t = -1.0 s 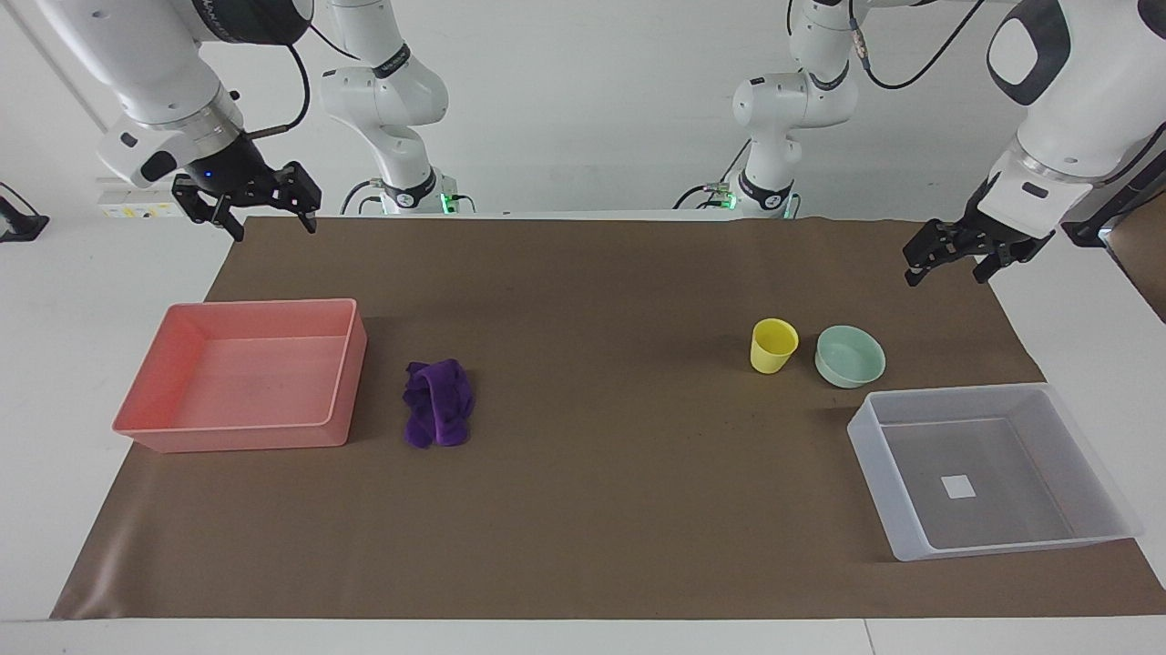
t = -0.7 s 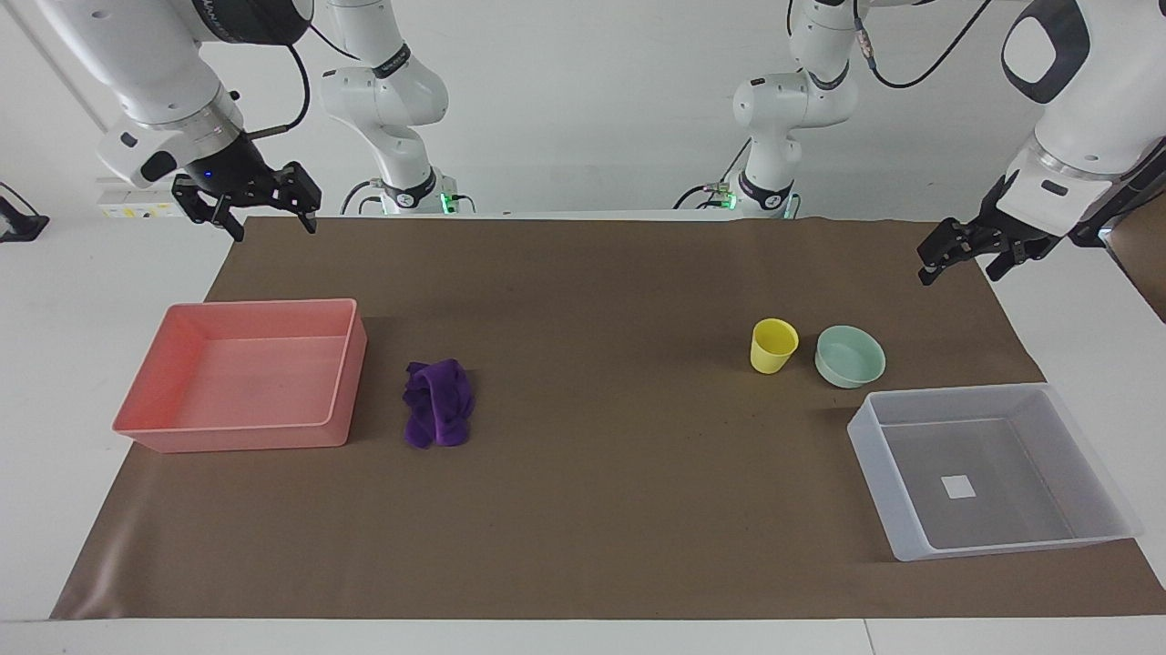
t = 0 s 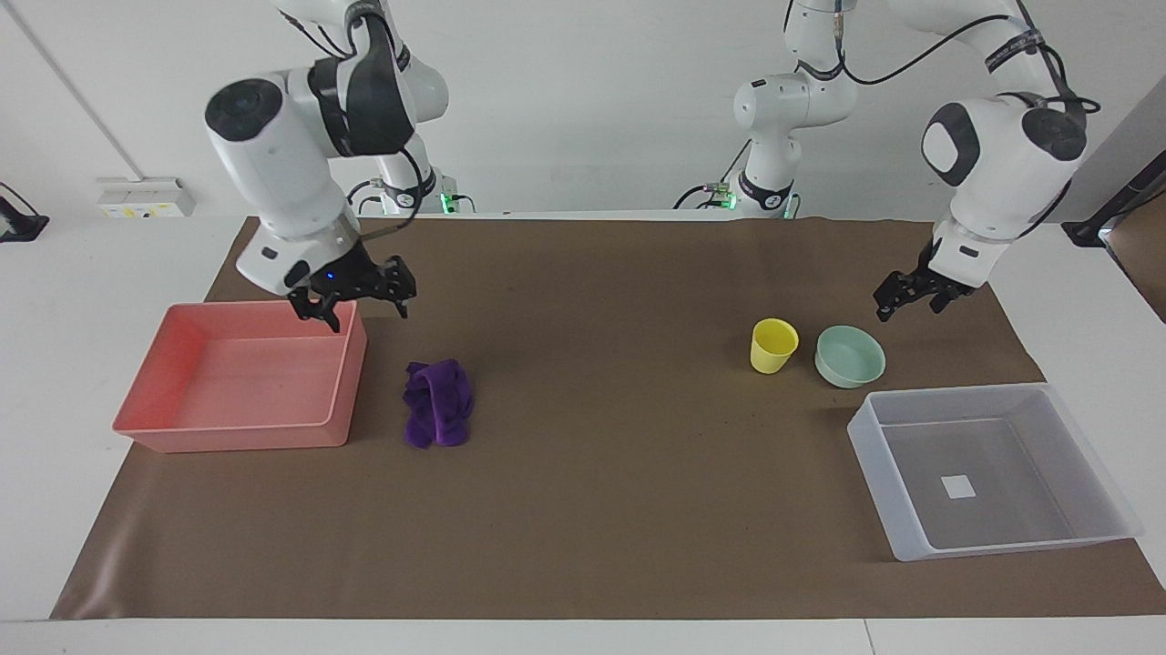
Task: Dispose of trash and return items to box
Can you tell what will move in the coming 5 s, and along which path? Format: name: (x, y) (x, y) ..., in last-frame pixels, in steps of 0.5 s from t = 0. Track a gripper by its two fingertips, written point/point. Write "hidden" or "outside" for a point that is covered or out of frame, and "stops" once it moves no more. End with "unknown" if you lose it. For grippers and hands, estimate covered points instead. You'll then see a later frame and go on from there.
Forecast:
purple cloth: (437, 402) (437, 402) (436, 401) (410, 372) (329, 328) (273, 339) (281, 374) (288, 382) stops
mint green bowl: (849, 357) (849, 357) (852, 357) (924, 370) (953, 436) (945, 477) stops
yellow cup: (772, 346) (772, 346) (772, 346) (772, 346) (772, 346) (772, 346) (772, 346) (772, 346) (776, 344) (817, 346) (969, 408)
robot's left gripper: (887, 318)/(935, 310) (852, 346)/(891, 337) (863, 347)/(870, 346) (950, 298)/(951, 298) (988, 442)/(990, 441) (972, 468)/(986, 460) (894, 346)/(940, 335) (780, 339)/(821, 329) (790, 341)/(804, 337) (824, 337)/(825, 337) (991, 383)/(992, 382)
robot's right gripper: (338, 327)/(400, 315) (401, 396)/(453, 384) (428, 393)/(452, 388) (419, 373)/(423, 373) (316, 295)/(320, 295) (236, 317)/(241, 316) (268, 365)/(274, 365) (249, 357)/(292, 353) (275, 322)/(337, 313) (264, 251)/(330, 241) (269, 205)/(334, 196)

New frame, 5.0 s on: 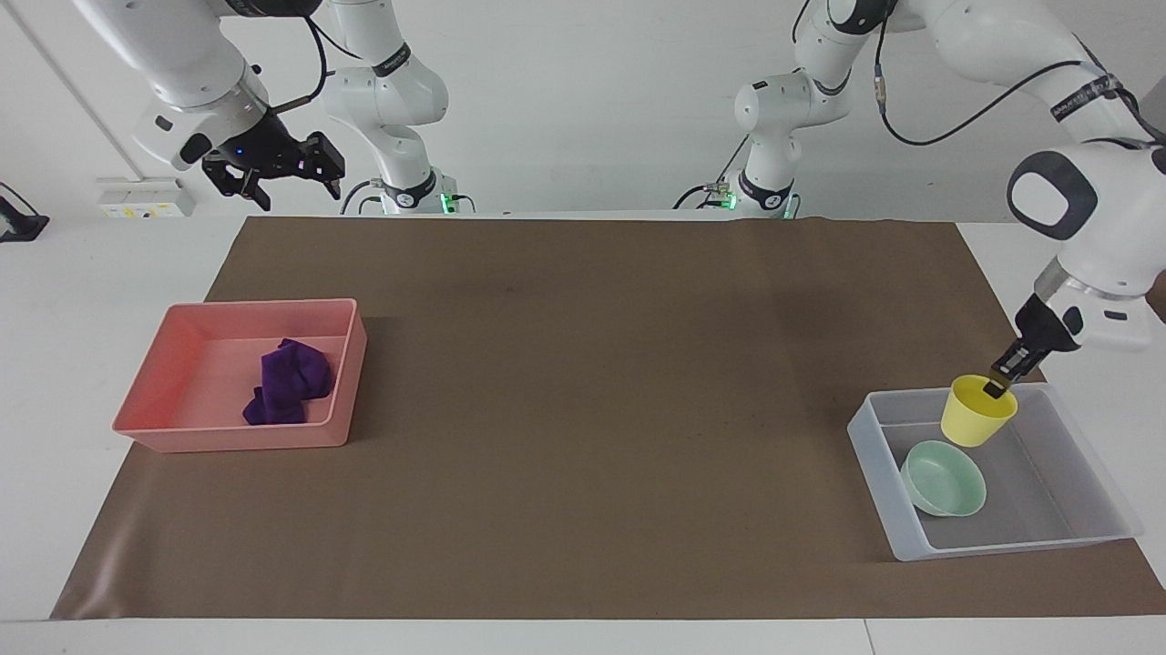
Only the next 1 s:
yellow cup: (977, 411) (955, 452) (948, 461)
robot's left gripper: (994, 388)/(995, 387) (963, 442)/(967, 439) (964, 404)/(999, 382)

